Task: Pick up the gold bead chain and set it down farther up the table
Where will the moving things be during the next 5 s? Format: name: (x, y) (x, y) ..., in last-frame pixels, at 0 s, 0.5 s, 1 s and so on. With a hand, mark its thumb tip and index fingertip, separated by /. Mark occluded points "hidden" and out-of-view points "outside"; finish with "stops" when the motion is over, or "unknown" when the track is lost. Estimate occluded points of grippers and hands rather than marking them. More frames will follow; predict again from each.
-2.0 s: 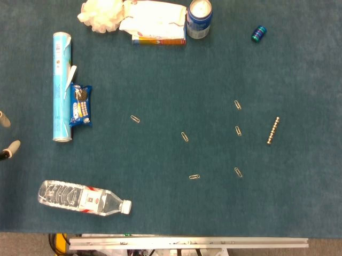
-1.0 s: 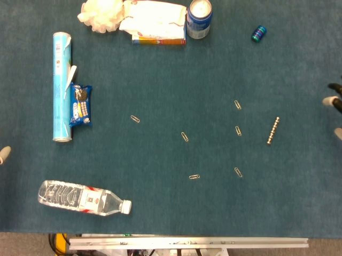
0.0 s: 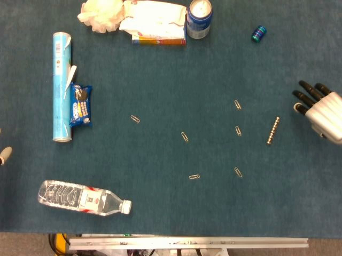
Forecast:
right robot hand: (313, 125)/(297, 109) (302, 126)/(286, 113) (295, 126)/(279, 114) (288, 126)/(274, 116) (284, 126)/(271, 117) (281, 125)/(268, 117) (279, 124)/(267, 117) (278, 123)/(267, 118) (278, 123)/(267, 118) (278, 123)/(268, 119) (279, 123)/(271, 120)

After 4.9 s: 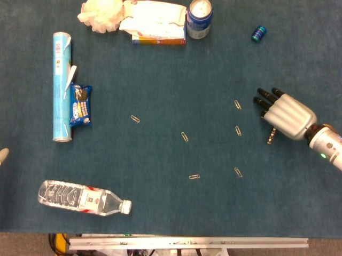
gold bead chain: (274, 131) (274, 132) (272, 136) (267, 138) (261, 131) hidden hidden hidden (253, 106) (251, 102) (251, 100)
metal paper clip: (238, 131) (238, 131) (238, 131) (238, 131) (238, 131) (239, 130) (239, 129) hidden (243, 110) (240, 106) (239, 103)
right robot hand: (278, 123)/(271, 119) (279, 124)/(271, 120) (278, 127)/(270, 124) (271, 131)/(263, 128) (262, 129)/(253, 126) (251, 126)/(242, 123) (249, 121)/(240, 118) (254, 111)/(245, 108) (253, 103)/(244, 101) (251, 99)/(242, 97) (250, 97)/(241, 94)

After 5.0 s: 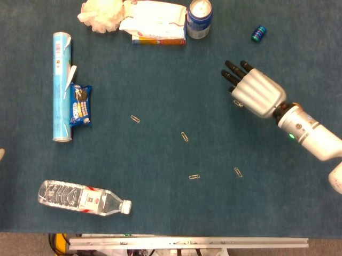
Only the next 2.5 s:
gold bead chain: (251, 100) (266, 103) (282, 109) (285, 108) stops
metal paper clip: (239, 103) (254, 107) (268, 113) (270, 111) stops
metal paper clip: (238, 103) (252, 107) (267, 114) (270, 112) stops
left robot hand: (3, 150)/(0, 133) (4, 150)/(0, 133) (6, 151)/(0, 133) (12, 151)/(3, 133) (20, 150)/(10, 133) (27, 150)/(18, 133)
right robot hand: (250, 97)/(241, 94) (264, 100)/(254, 97) (281, 107)/(266, 100) (303, 115)/(286, 89) (326, 124)/(314, 85) (341, 131)/(339, 89)

